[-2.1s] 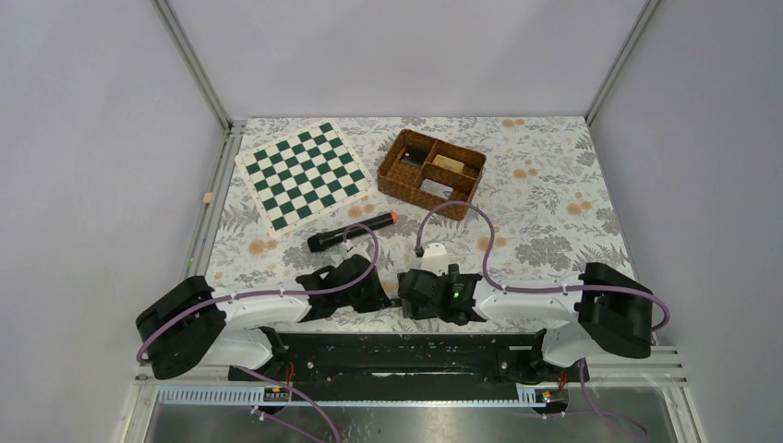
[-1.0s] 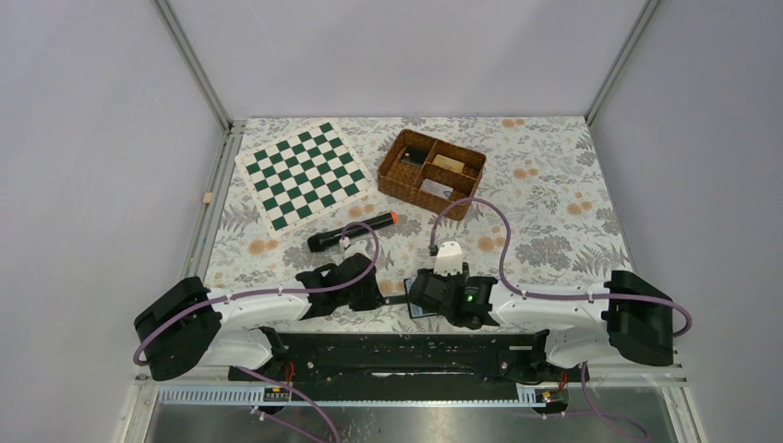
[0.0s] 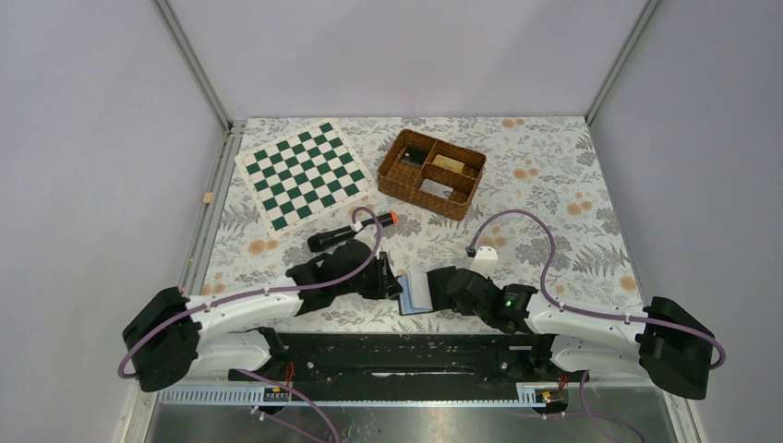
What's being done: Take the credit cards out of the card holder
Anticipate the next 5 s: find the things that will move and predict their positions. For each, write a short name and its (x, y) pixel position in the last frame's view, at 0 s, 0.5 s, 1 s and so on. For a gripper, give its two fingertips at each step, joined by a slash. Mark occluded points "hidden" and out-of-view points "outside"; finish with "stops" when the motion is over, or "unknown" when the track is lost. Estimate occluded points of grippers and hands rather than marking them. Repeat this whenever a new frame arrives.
robot's left gripper: (397, 288)/(401, 288) (393, 295)/(395, 295) (391, 293)/(393, 294) (388, 295)/(390, 295) stops
robot's right gripper: (455, 297)/(464, 298) (458, 299)/(467, 299) (434, 287)/(455, 288) (407, 292)/(441, 287) (425, 291)/(456, 286) (449, 295)/(470, 294) (430, 283)/(450, 283) (409, 289)/(441, 284) (408, 296)/(440, 289) (410, 295)/(438, 290) (422, 290)/(448, 286)

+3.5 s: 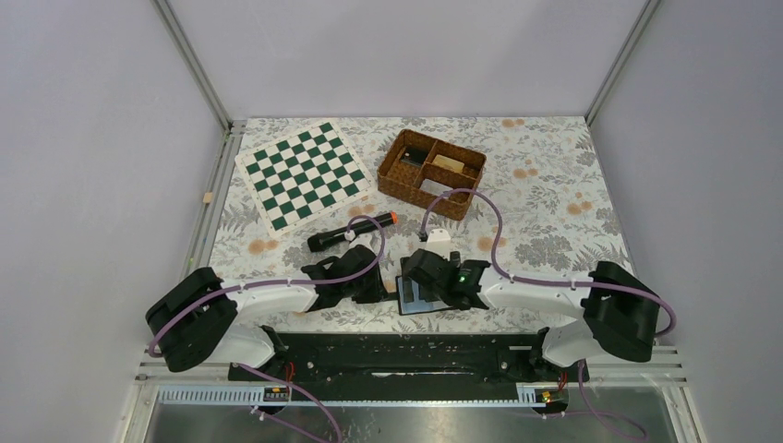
robot's left gripper: (384, 294)/(386, 294) (383, 294)/(385, 294) (382, 294)/(384, 294) (382, 294)/(384, 294) (382, 294)/(384, 294) (377, 294)/(379, 294) (391, 284)/(397, 284) (397, 290)/(402, 290) (397, 292)/(400, 292) (406, 287)/(410, 287) (417, 287)/(422, 286)
robot's right gripper: (408, 289)/(441, 285) (408, 296)/(440, 289) (411, 295)/(438, 289) (423, 289)/(449, 286) (451, 291)/(470, 290) (448, 290)/(468, 289) (445, 288)/(462, 288) (423, 286)/(434, 286) (418, 292)/(428, 294) (442, 289)/(455, 289) (443, 291)/(453, 291)

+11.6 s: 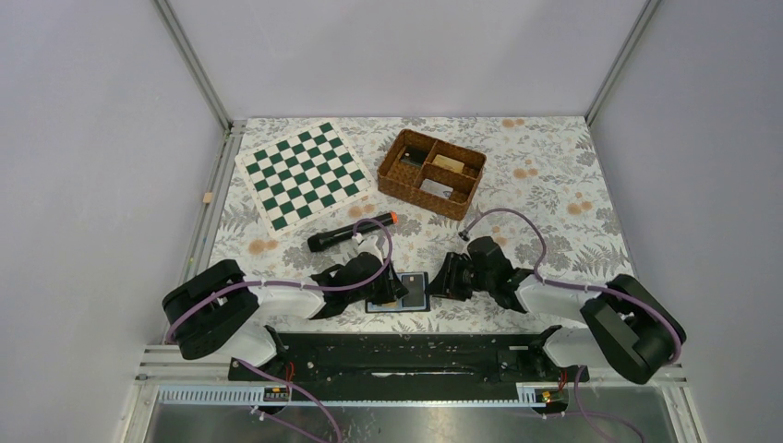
robot's right gripper: (426, 291)/(433, 293) (423, 290)/(424, 290) (419, 288)/(420, 289) (421, 292)/(424, 293) (424, 289)/(431, 292) (422, 290)/(427, 292) (417, 291)/(420, 292) (416, 292)/(416, 292) stops

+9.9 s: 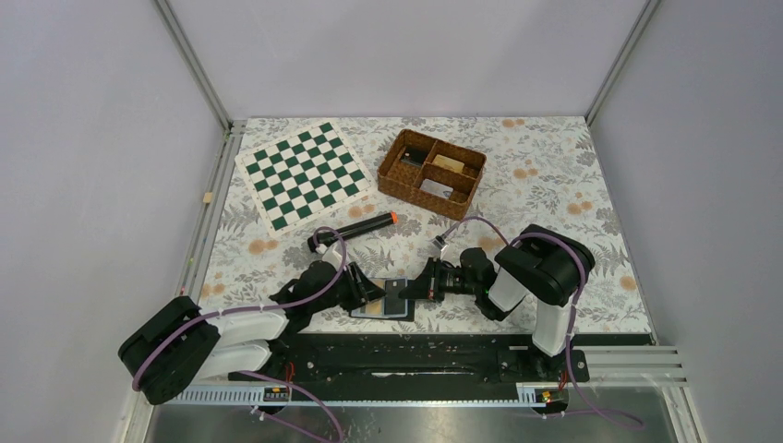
robot's right gripper: (399, 294)/(399, 294) (399, 295)/(399, 295) (398, 294)/(398, 294) (399, 294)/(400, 294) (404, 292)/(404, 292) (406, 294)/(406, 294) (409, 293)/(409, 293) (409, 293)/(411, 295) (410, 288)/(415, 293) stops

